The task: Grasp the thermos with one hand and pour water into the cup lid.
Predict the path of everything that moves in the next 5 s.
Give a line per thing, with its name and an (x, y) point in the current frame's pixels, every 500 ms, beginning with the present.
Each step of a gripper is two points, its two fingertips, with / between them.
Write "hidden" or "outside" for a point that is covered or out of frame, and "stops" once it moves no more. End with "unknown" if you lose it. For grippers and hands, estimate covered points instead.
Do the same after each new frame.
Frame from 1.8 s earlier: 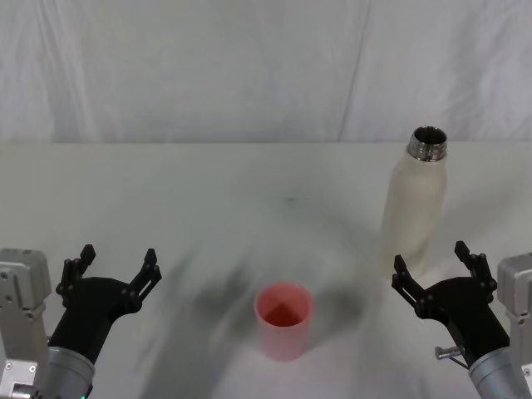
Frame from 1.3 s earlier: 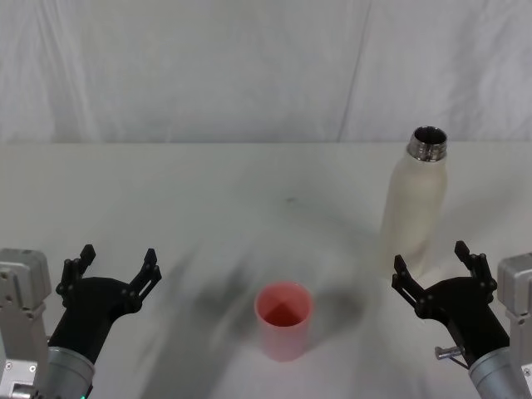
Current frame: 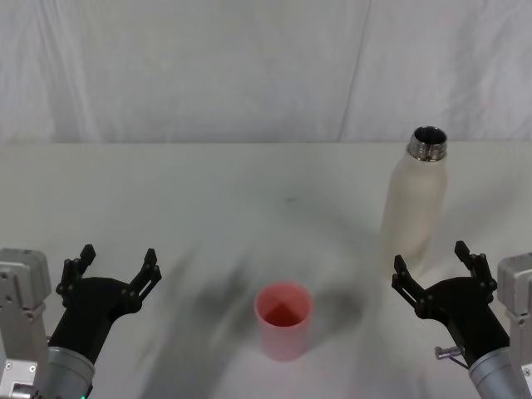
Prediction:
robot's right gripper: (398, 254)/(456, 242) (398, 254)/(456, 242) (398, 254)/(456, 242) (405, 250)/(460, 241) (403, 240)/(456, 231) (398, 236)/(448, 225) (396, 232)/(444, 223) (391, 226)/(438, 218) (388, 219)/(435, 210) (383, 216)/(429, 206) (379, 215)/(425, 204)

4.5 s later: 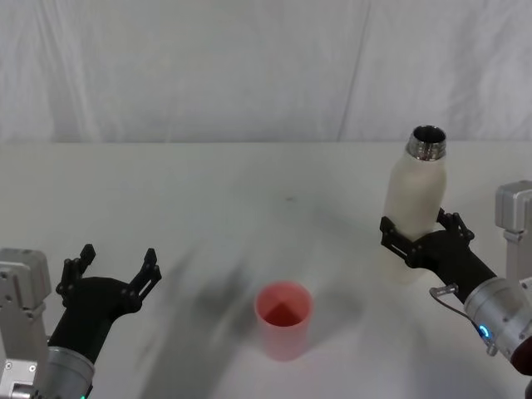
cream thermos bottle: (412, 207) (411, 207) (411, 207) (411, 207) (411, 207) (412, 203) (415, 194) (418, 190) (415, 192) (404, 213) (390, 228)
robot's right gripper: (383, 216)/(429, 206) (379, 215)/(425, 204) (377, 214)/(423, 203) (378, 214)/(422, 203) (378, 214)/(422, 203) (378, 212)/(422, 201) (384, 203)/(429, 189) (388, 207)/(436, 181) (391, 214)/(442, 181) (386, 235)/(431, 195) (381, 243)/(421, 201)

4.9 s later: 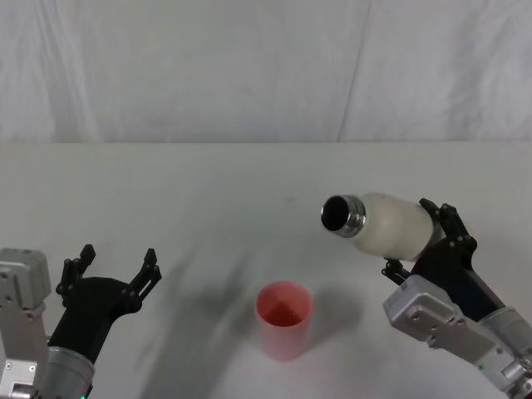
cream thermos bottle: (390, 227) (393, 233) (397, 242) (393, 242) (389, 241) (383, 240) (377, 241) stops
robot's right gripper: (382, 242)/(422, 200) (381, 246)/(420, 205) (381, 251)/(413, 209) (380, 251)/(405, 209) (379, 249)/(401, 208) (374, 249)/(394, 208) (368, 248)/(387, 207) (367, 247)/(386, 206) (368, 247)/(387, 206) stops

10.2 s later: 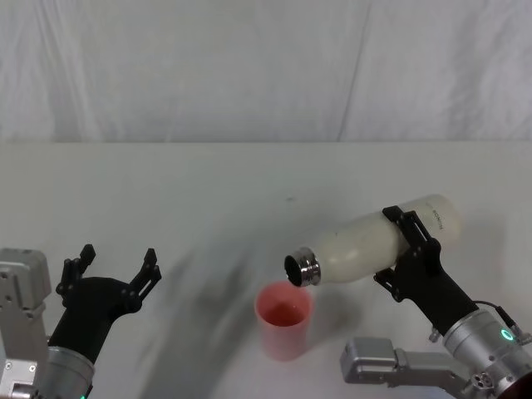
cream thermos bottle: (376, 241) (382, 227) (392, 209) (417, 195) (428, 195) (433, 197) (432, 198) (431, 197) stops
robot's right gripper: (367, 249)/(386, 208) (368, 241)/(398, 197) (376, 228)/(420, 188) (387, 217)/(436, 187) (398, 210)/(446, 189) (398, 211)/(444, 193) (397, 212)/(444, 195) (395, 210)/(441, 195) (394, 208)/(439, 195) (393, 215)/(438, 200) (395, 213)/(439, 200)

